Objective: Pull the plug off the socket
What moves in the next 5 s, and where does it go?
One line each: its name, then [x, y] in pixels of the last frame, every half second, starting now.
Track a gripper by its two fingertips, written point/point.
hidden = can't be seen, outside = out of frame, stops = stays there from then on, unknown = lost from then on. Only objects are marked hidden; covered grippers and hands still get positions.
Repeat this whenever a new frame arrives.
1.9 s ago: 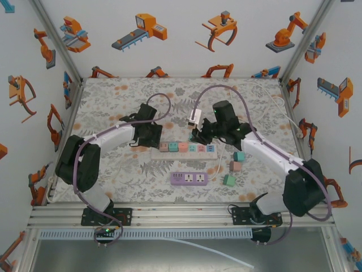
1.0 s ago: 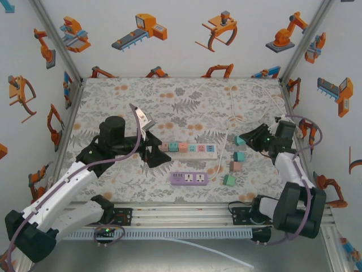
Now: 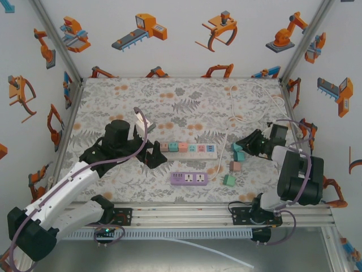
salmon pink plug: [183, 147] [183, 147] [183, 147] [183, 147] [183, 147] [183, 147] [183, 147] [183, 147] [182, 146] [183, 139] [198, 126]
robot's left gripper: [155, 138]/[168, 150] [152, 137]/[166, 148] [140, 132]/[156, 134] [140, 129]/[155, 128] [147, 134]/[157, 133] [150, 137]/[158, 136] [151, 140]/[159, 140] [152, 139]/[160, 140] [153, 139]/[160, 140] [152, 139]/[160, 139] [150, 125]/[158, 124]
robot's right gripper: [243, 137]/[246, 140] [246, 139]/[251, 144] [234, 122]/[241, 123] [188, 143]/[192, 132] [179, 150]/[181, 138] [176, 149]/[177, 141] [175, 147]/[176, 141] [175, 147]/[176, 141] [175, 145]/[176, 139] [174, 139]/[176, 133] [193, 114]/[198, 113]

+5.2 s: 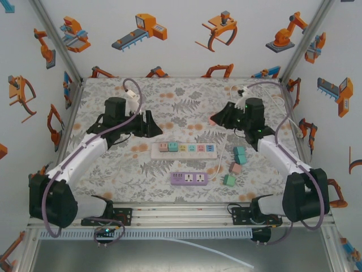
salmon pink plug: [214, 120] [228, 131] [236, 140] [237, 141] [238, 142] [238, 142] hidden hidden hidden hidden hidden
robot's left gripper: [153, 121]/[161, 122] [160, 129]/[167, 143] [160, 132]/[167, 146] [160, 132]/[167, 146] [157, 131]/[167, 144] [149, 127]/[162, 133] [146, 128]/[158, 129] [149, 133]/[158, 133] [152, 138]/[159, 138] stops
robot's right gripper: [216, 109]/[220, 110] [247, 121]/[249, 124] [241, 132]/[243, 136] [241, 132]/[245, 138] [244, 133]/[250, 140] [233, 121]/[242, 124] [190, 137]/[196, 126] [172, 150]/[173, 139] [167, 150]/[168, 141] [166, 147]/[166, 142] [166, 147]/[166, 141]

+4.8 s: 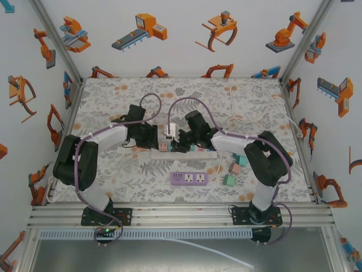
teal plug: [173, 147] [173, 147] [172, 144] [173, 136] [201, 123] [230, 125] [239, 130] [237, 133] stops
robot's left gripper: [152, 139]/[160, 140] [152, 139]/[160, 140] [152, 139]/[160, 140] [150, 136]/[158, 137] [159, 123]/[166, 126] [170, 128]/[175, 139] [165, 127]/[173, 144] [164, 128]/[172, 144] [162, 127]/[172, 142] [159, 124]/[171, 139] [142, 120]/[157, 127]
robot's right gripper: [166, 147]/[166, 142] [166, 147]/[166, 141] [165, 143]/[166, 138] [166, 134]/[168, 128] [199, 110]/[204, 109] [240, 116]/[243, 119] [248, 121]/[250, 125] [243, 125]/[246, 129] [244, 126]/[248, 131] [248, 125]/[253, 131] [207, 110]/[215, 108]

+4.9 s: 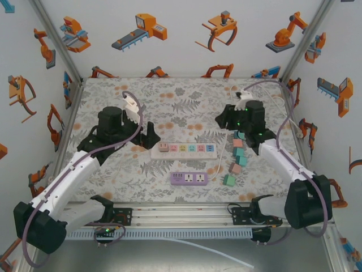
dusty brown plug: [163, 147] [163, 147] [163, 147] [163, 147] [163, 147] [163, 143] [168, 135] [188, 133] [223, 158] [249, 156] [256, 139]
robot's left gripper: [144, 120]/[160, 129] [139, 129]/[152, 130] [145, 136]/[155, 136] [148, 141]/[156, 141] [149, 141]/[156, 141] [150, 141]/[157, 140] [149, 140]/[156, 140] [153, 126]/[161, 130] [163, 135]/[170, 155] stops
robot's right gripper: [219, 109]/[227, 109] [172, 136]/[176, 127] [162, 149]/[164, 138] [158, 147]/[158, 140] [157, 147]/[158, 141] [155, 143]/[156, 137] [157, 140]/[158, 134] [191, 116]/[196, 115] [227, 150]/[231, 153] [261, 151]/[263, 157] [264, 133]/[266, 138]

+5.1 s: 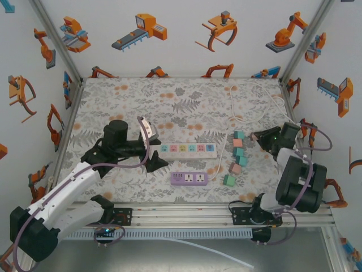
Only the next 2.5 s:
robot's left gripper: [163, 138]/[170, 157] [160, 135]/[168, 154] [143, 128]/[159, 142] [99, 136]/[121, 136] [97, 137]/[116, 135] [101, 129]/[120, 127]
robot's right gripper: [264, 129]/[265, 134] [261, 126]/[262, 132] [265, 127]/[270, 139] [264, 132]/[277, 140] [246, 132]/[260, 134] [246, 127]/[266, 130]

